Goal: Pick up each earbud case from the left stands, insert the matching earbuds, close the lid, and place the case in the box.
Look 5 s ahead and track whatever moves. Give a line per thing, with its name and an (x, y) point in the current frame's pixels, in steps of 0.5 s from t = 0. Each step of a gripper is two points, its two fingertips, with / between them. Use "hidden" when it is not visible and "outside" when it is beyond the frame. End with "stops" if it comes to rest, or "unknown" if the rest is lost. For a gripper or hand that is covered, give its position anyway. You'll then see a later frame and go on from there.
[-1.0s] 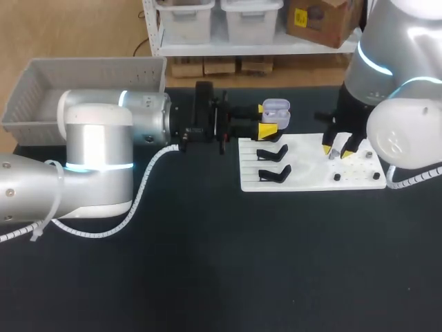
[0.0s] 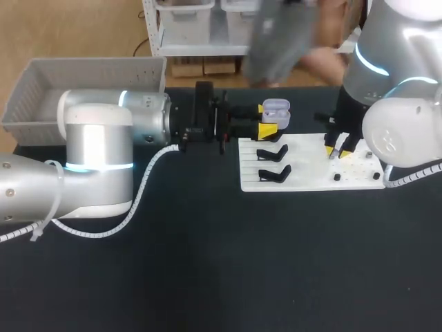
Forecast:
lavender earbud: (334, 154) (347, 141) (363, 118) (364, 106) (357, 97) (328, 95) (296, 100) (279, 104) (275, 106) stops
robot's right gripper: (332, 154)/(339, 156) (342, 143)/(350, 146) (358, 118)/(367, 120) (359, 105)/(368, 105) (355, 101)/(364, 102) (322, 100)/(331, 99) (285, 102)/(293, 99) (273, 106)/(281, 103) (270, 107)/(277, 104) stops

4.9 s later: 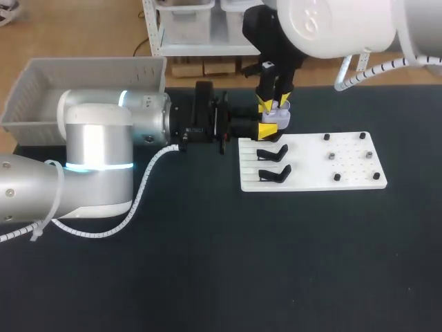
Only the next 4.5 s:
lavender earbud case: (276, 114) (276, 114) (276, 114) (276, 114) (276, 114) (276, 114) (276, 114) (249, 95) (216, 71) (182, 47)
robot's left gripper: (276, 116)/(276, 126) (276, 116)/(276, 126) (276, 117)/(276, 126) (276, 116)/(276, 126) (276, 117)/(276, 126) (276, 117)/(276, 126) (276, 117)/(276, 126) (276, 117)/(276, 126) (258, 90)/(259, 98) (181, 48)/(185, 57)
robot's right gripper: (269, 108)/(276, 105) (268, 109)/(275, 106) (268, 111)/(275, 108) (264, 113)/(275, 109) (256, 80)/(296, 71) (271, 72)/(317, 71) (276, 93)/(322, 92) (283, 96)/(330, 97) (308, 71)/(357, 65) (327, 77)/(376, 71)

